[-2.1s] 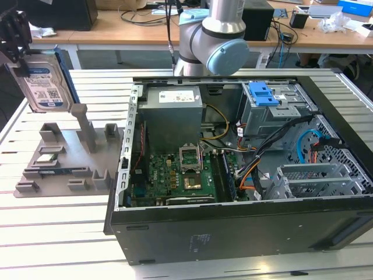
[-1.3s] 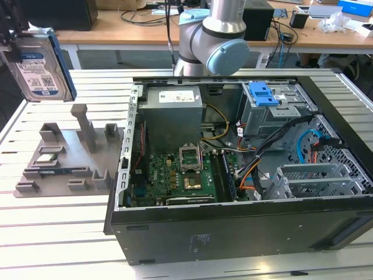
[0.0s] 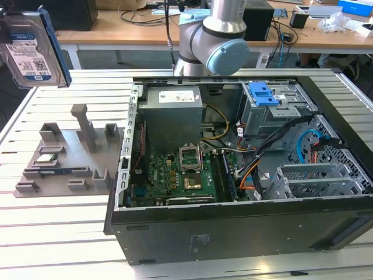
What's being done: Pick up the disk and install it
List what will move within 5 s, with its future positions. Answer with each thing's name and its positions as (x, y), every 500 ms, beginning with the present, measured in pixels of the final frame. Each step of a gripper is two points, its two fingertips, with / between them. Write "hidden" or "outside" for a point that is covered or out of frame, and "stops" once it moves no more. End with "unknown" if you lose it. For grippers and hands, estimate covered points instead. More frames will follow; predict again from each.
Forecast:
hard disk in blue caddy: (33, 51) (29, 41) (29, 32) (35, 27) (41, 27) (44, 27) (50, 27) (56, 27) (60, 27) (68, 27) (72, 27)
gripper: (11, 35)/(4, 42) (3, 21)/outside outside (11, 6)/(4, 12) (18, 6)/(11, 12) (23, 6)/(16, 12) (29, 7)/(23, 13) (35, 7)/(29, 13) (40, 7)/(35, 13) (48, 7)/(43, 13) (54, 7)/(50, 13)

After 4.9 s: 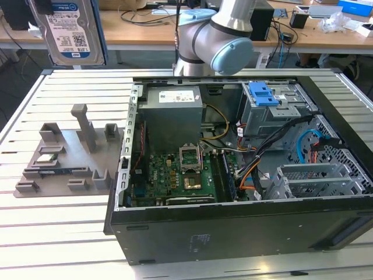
hard disk in blue caddy: (72, 27) (78, 27) (85, 27) (90, 27) (99, 27) (106, 27) (112, 27) (118, 27) (125, 27) (131, 27) (138, 27)
gripper: (53, 7)/(48, 13) (60, 7)/(56, 13) (67, 8)/(63, 14) (73, 8)/(70, 14) (83, 8)/(79, 14) (89, 8)/(86, 14) (97, 8)/(94, 14) (103, 8)/(101, 14) (111, 8)/(109, 14) (117, 8)/(115, 14) (125, 9)/(124, 14)

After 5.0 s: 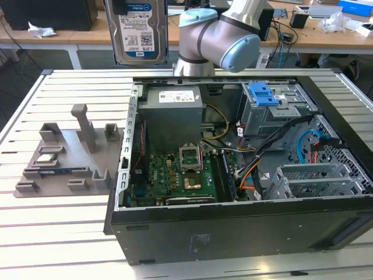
hard disk in blue caddy: (138, 27) (141, 27) (143, 27) (146, 27) (150, 27) (152, 28) (154, 28) (156, 28) (158, 29) stops
gripper: (125, 9)/(124, 14) (129, 9)/(128, 14) (129, 9)/(128, 15) (135, 9)/(134, 15) (138, 10)/(137, 15) (140, 10)/(139, 16) (142, 11)/(142, 17) (145, 11)/(145, 17) (146, 12)/(145, 18) stops

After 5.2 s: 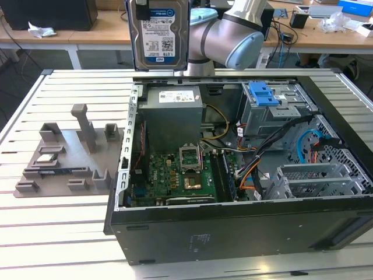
hard disk in blue caddy: (160, 32) (160, 33) (161, 35) (161, 38) (162, 40) (163, 44) (165, 50) (170, 54) (180, 57) (190, 58) (200, 59)
gripper: (147, 14)/(147, 20) (148, 15)/(147, 21) (148, 18)/(148, 24) (149, 20)/(148, 27) (149, 22)/(149, 29) (150, 26)/(150, 33) (151, 31)/(151, 39) (158, 38)/(158, 46) (168, 40)/(169, 48) (180, 41)/(181, 50) (192, 42)/(194, 51)

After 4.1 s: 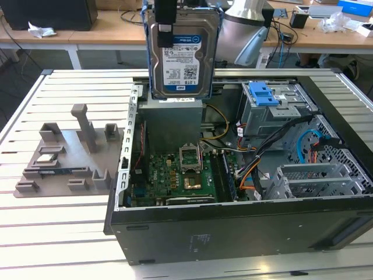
hard disk in blue caddy: (182, 57) (192, 58) (202, 59) (212, 60) (221, 61) (226, 62) (230, 63) (234, 64) (236, 68) (237, 72) (238, 75)
gripper: (170, 40)/(171, 48) (184, 42)/(186, 50) (193, 42)/(195, 51) (203, 43)/(205, 52) (210, 44)/(213, 52) (215, 45)/(218, 53) (220, 46)/(223, 54) (222, 47)/(226, 55) (224, 51)/(227, 59) (225, 54)/(229, 63) (226, 58)/(230, 67)

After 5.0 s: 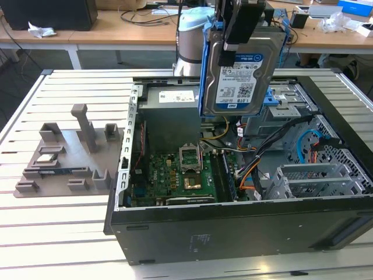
hard disk in blue caddy: (238, 75) (239, 78) (241, 82) (242, 85) (244, 89) (245, 93) (247, 100) (250, 108) (251, 110) (253, 114) (255, 118)
gripper: (226, 58)/(230, 67) (228, 62)/(232, 72) (229, 64)/(233, 74) (229, 67)/(234, 77) (231, 70)/(235, 81) (232, 75)/(237, 86) (235, 83)/(240, 95) (237, 87)/(242, 100) (238, 89)/(243, 103) (239, 92)/(244, 106) (242, 97)/(248, 112)

